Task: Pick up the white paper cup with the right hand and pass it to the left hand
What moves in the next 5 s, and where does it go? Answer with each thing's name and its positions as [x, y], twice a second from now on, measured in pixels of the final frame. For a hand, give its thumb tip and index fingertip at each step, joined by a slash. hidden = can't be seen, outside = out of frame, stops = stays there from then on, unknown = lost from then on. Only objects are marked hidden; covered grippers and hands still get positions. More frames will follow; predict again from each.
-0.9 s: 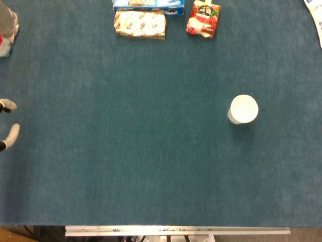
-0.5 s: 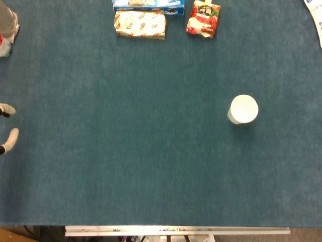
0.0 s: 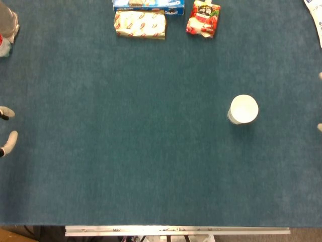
white paper cup: [243, 109] [243, 109] [243, 109] [243, 109] [243, 109] [248, 113] [248, 109] [229, 108] [212, 107] [199, 109] [189, 111]
left robot hand: [15, 132]/[14, 115] [17, 134]/[15, 116] [17, 136]/[15, 119] [18, 137]/[16, 120] [19, 138]/[17, 120] [19, 139]/[18, 123] [23, 139]/[22, 122] [63, 139]/[62, 115] [100, 137]/[100, 109] [130, 129]/[130, 101] [152, 124]/[152, 96]
right robot hand: [318, 126]/[319, 75] [293, 123]/[271, 79] [277, 124]/[245, 86] [262, 127]/[228, 94] [255, 126]/[226, 99] [257, 126]/[234, 103] [257, 122]/[236, 97] [239, 119]/[217, 95] [223, 118]/[200, 95] [211, 120]/[187, 98] [202, 122]/[178, 100]

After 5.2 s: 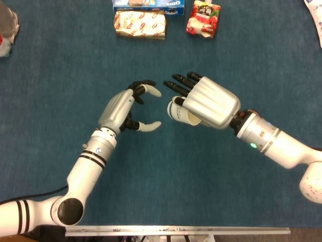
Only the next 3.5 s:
white paper cup: [186, 111] [181, 113] [175, 115] [173, 115] [173, 117] [172, 119] stops
left robot hand: [160, 123]/[160, 95] [172, 131]/[173, 94] [178, 135]/[180, 95] [179, 135]/[179, 98] [178, 135]/[175, 104] [178, 134]/[172, 107] [177, 133]/[170, 109] [177, 133]/[169, 109]
right robot hand: [199, 122]/[175, 100] [194, 124]/[170, 103] [189, 126]/[165, 106] [187, 126]/[163, 106] [187, 127]/[163, 107] [187, 129]/[163, 109] [187, 130]/[159, 108] [186, 130]/[154, 106]

